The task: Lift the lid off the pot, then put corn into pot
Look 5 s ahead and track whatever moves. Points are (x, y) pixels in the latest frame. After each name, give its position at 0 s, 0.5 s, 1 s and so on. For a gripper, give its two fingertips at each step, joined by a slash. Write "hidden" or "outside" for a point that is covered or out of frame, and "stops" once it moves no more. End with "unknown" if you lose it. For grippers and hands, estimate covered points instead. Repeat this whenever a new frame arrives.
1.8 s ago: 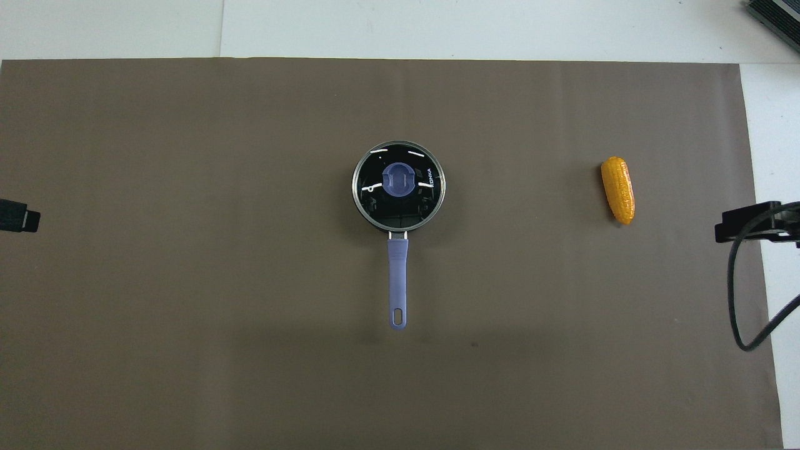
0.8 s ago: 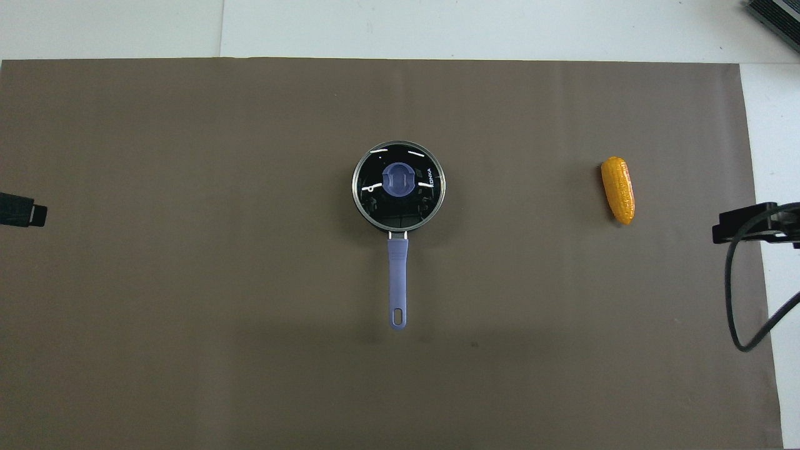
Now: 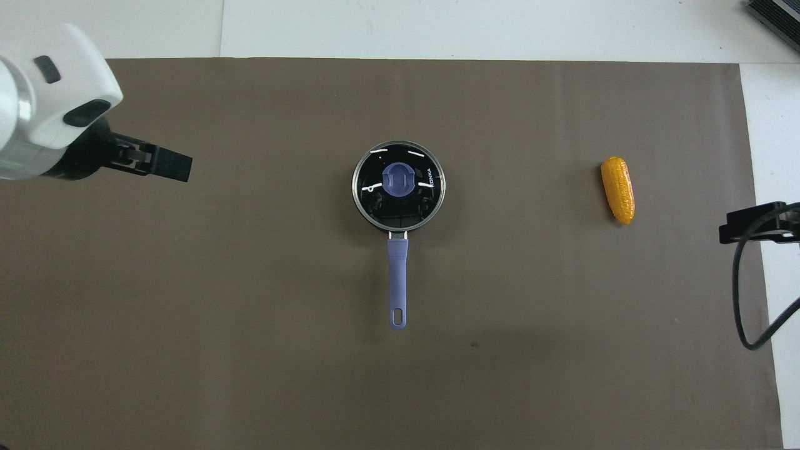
glass lid with blue knob: (399, 186) (399, 186) (399, 186) (399, 186) (399, 186) (399, 186) (399, 186) (399, 182) (390, 174) (308, 179) (228, 187)
yellow corn cob: (618, 190) (618, 190) (618, 190) (618, 190) (618, 190) (618, 190) (618, 190) (623, 180) (636, 176) (621, 194) (571, 201)
robot's left gripper: (183, 169)/(113, 153) (275, 161)/(212, 148) (341, 168)/(284, 156) (400, 178)/(348, 169) (416, 177)/(367, 172) (422, 177)/(374, 173) (416, 183)/(379, 181) (413, 182)/(382, 181) (405, 171)/(371, 171) (317, 163)/(282, 166) (235, 186)/(202, 186)
robot's right gripper: outside/(726, 235) outside/(728, 235) (770, 207)/(702, 201) (665, 156)/(616, 152) (632, 162)/(590, 159) (637, 176)/(595, 172) (628, 182)/(597, 179) (625, 175)/(608, 173) (637, 173)/(618, 167) (633, 201)/(612, 194) (588, 195)/(567, 185)

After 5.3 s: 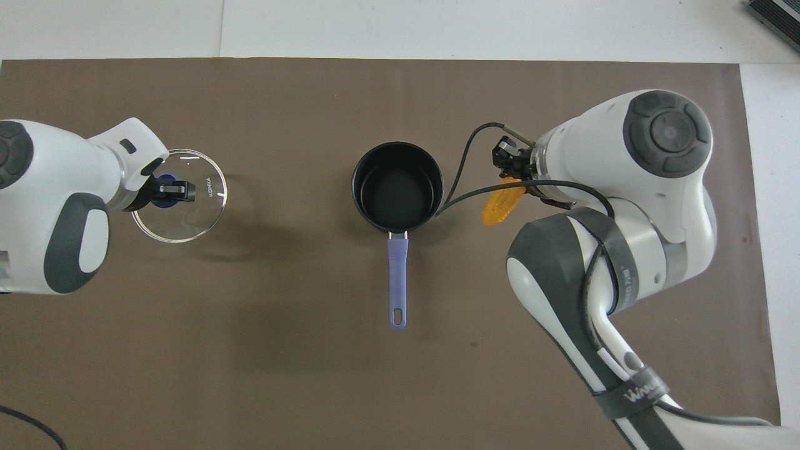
glass lid with blue knob: (180, 195) (158, 197) (165, 200) stops
yellow corn cob: (510, 195) (434, 167) (398, 171) (398, 180) (398, 187) stops
robot's left gripper: (187, 193)/(155, 192) (163, 195)/(134, 193) (169, 199)/(141, 196) (175, 199)/(136, 195) (166, 179)/(119, 174) (103, 160)/(39, 147) (60, 181)/outside (58, 202)/outside (47, 186)/outside (40, 205)/outside (40, 213)/outside
robot's right gripper: (525, 187)/(507, 173) (449, 158)/(436, 141) (408, 169)/(391, 159) (406, 172)/(387, 169) (406, 176)/(387, 176) (418, 173)/(378, 173) (460, 146)/(411, 144) (577, 145)/(519, 141) (674, 170)/(609, 163) (763, 215)/(690, 210) (792, 230)/(719, 223)

